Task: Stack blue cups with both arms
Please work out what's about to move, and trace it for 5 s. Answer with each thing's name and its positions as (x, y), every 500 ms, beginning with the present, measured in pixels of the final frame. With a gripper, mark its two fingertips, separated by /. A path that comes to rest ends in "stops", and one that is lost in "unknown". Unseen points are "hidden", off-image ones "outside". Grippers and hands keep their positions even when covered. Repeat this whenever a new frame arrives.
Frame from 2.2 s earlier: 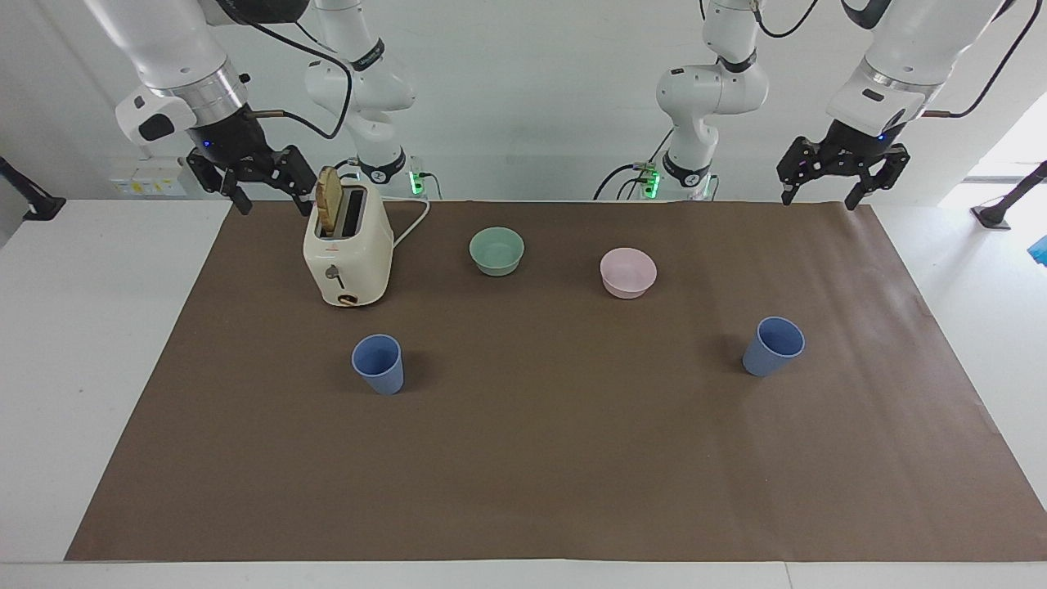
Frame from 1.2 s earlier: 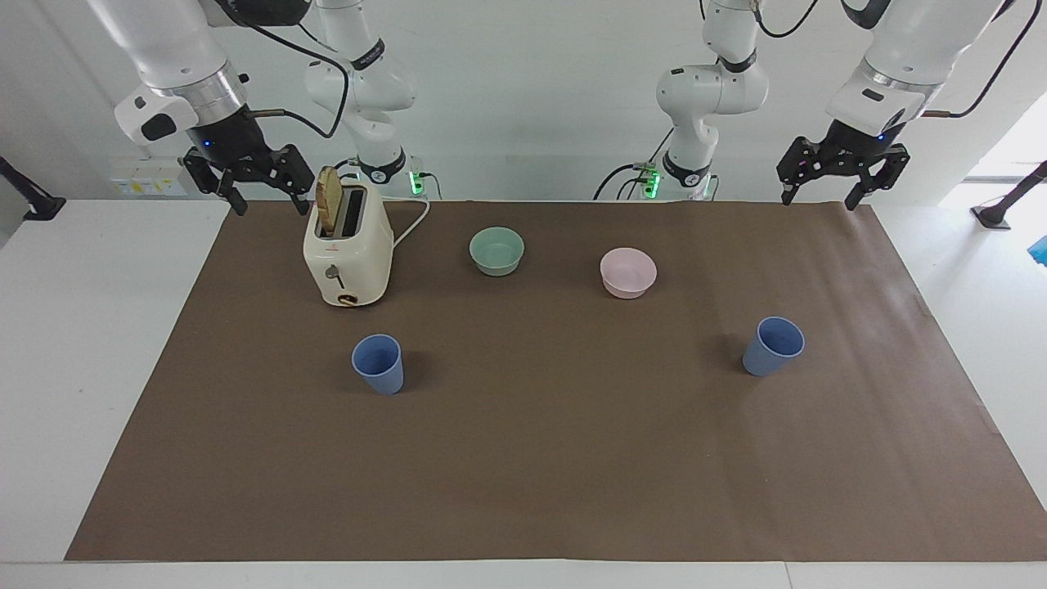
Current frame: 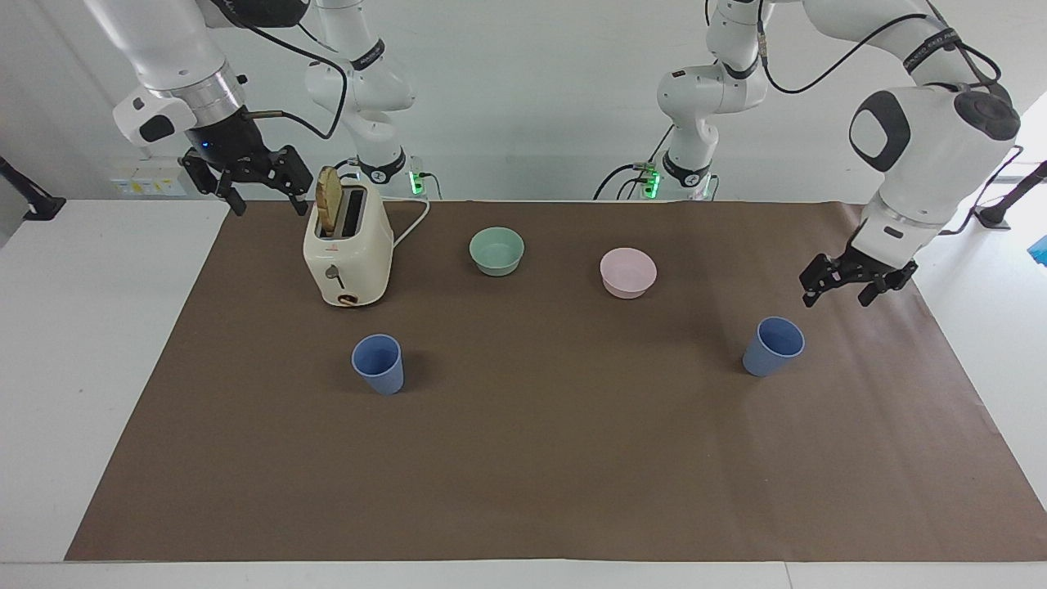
blue cup: (774, 345) (774, 345) (773, 345) (774, 344) (758, 337) (692, 314) (619, 327) (567, 343) stops
robot's left gripper: (812, 334)/(859, 331) (783, 344)/(824, 338) (777, 339)/(805, 335) (793, 346)/(794, 346) (792, 329)/(793, 329) (686, 307)/(688, 307) (593, 325)/(595, 325) (588, 342)/(590, 342) (582, 347)/(586, 347) (600, 346)/(642, 343) (675, 311)/(728, 311)
robot's right gripper: (244, 212)/(301, 212) (244, 211)/(301, 212) (245, 211)/(302, 211) (245, 211)/(302, 211) (245, 211)/(302, 211) (245, 211)/(302, 211) (245, 211)/(302, 211) (245, 211)/(302, 211) (245, 211)/(302, 211) (245, 211)/(302, 212) (256, 237)/(311, 237)

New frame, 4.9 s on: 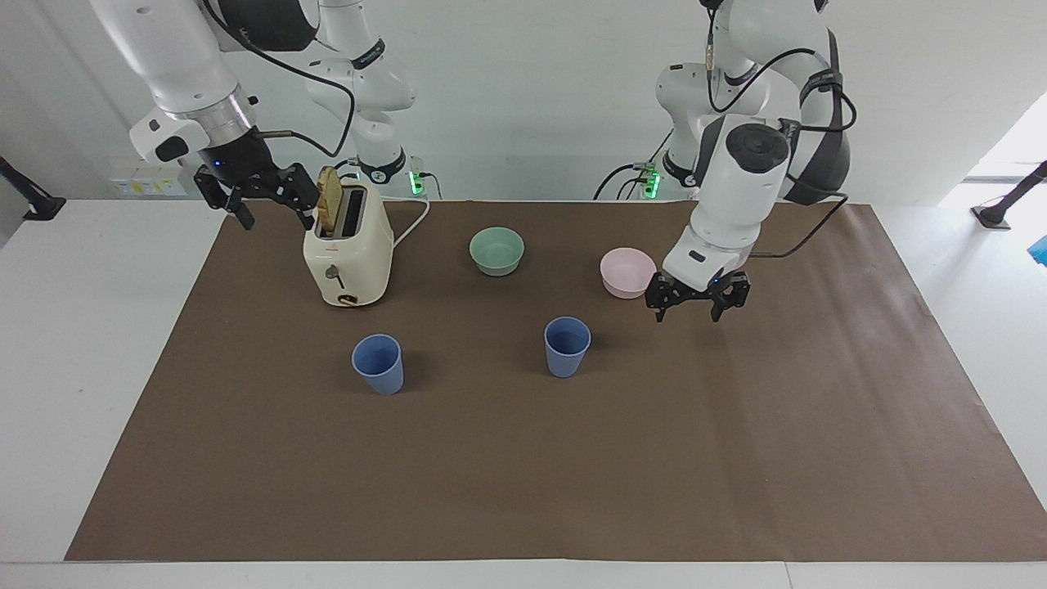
blue cup: (378, 363) (378, 363) (378, 363) (378, 363) (378, 360) (375, 359) (370, 358) (470, 315) (518, 299) (558, 289) (564, 302)
robot's left gripper: (659, 320)/(710, 320) (720, 278)/(775, 279) (762, 241)/(820, 243) (779, 193)/(839, 196) (789, 180)/(850, 182) (792, 186)/(851, 189) stops
robot's right gripper: (252, 224)/(308, 224) (292, 300)/(344, 299) (306, 352)/(355, 351) (328, 353)/(375, 351) (341, 355)/(367, 354) (350, 359)/(353, 359) (359, 343)/(363, 343) (458, 306)/(461, 306) (513, 282)/(517, 282) (538, 290)/(541, 289) (539, 298)/(542, 298)

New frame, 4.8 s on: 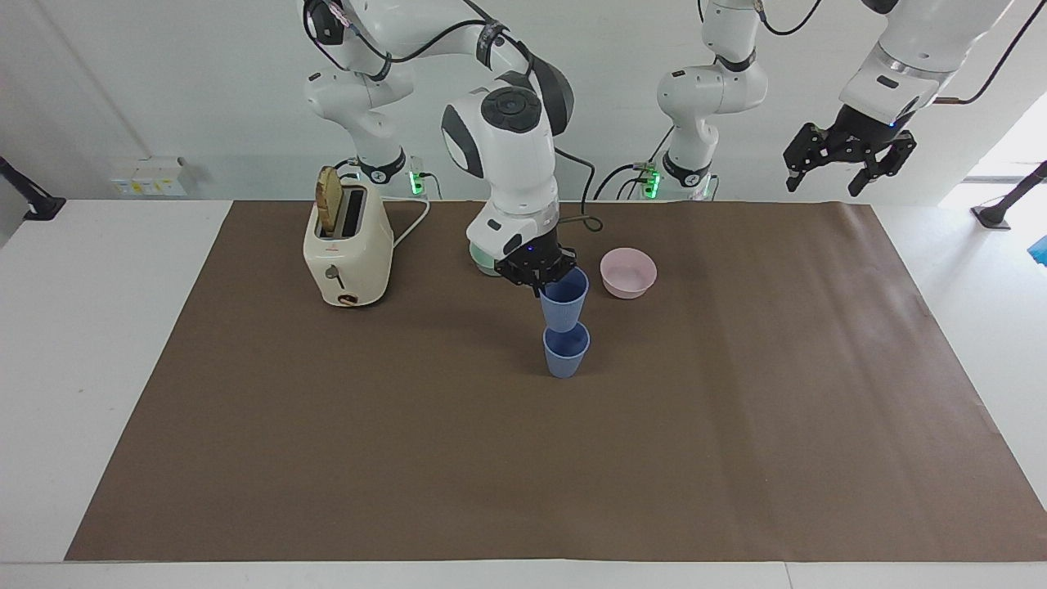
blue cup: (563, 298) (566, 308) (566, 312) (563, 316) (560, 321) (562, 326) (563, 331) stops
robot's right gripper: (538, 296)/(541, 296) (540, 304)/(543, 304) (540, 306)/(543, 306) (540, 312)/(543, 312) (533, 319)/(536, 318) (539, 327)/(542, 326) (539, 330)/(542, 330) (530, 331)/(550, 331) (524, 332)/(550, 331) (438, 315)/(491, 313) (328, 281)/(387, 280)

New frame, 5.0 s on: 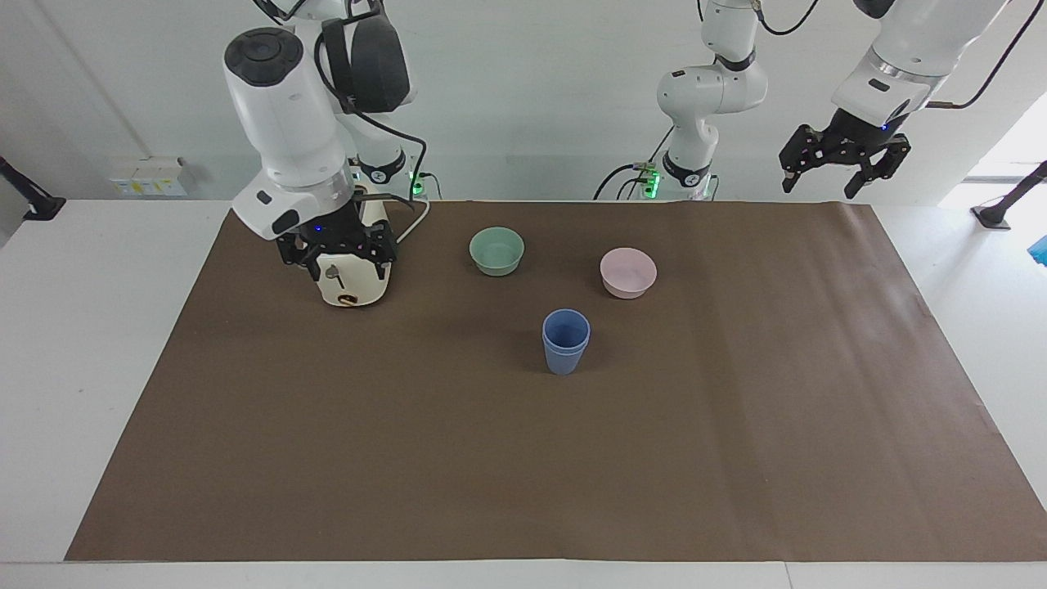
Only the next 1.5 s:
robot's right gripper: (324, 279)/(383, 278) (283, 238)/(345, 237) (254, 214)/(317, 214) (250, 205)/(314, 205)

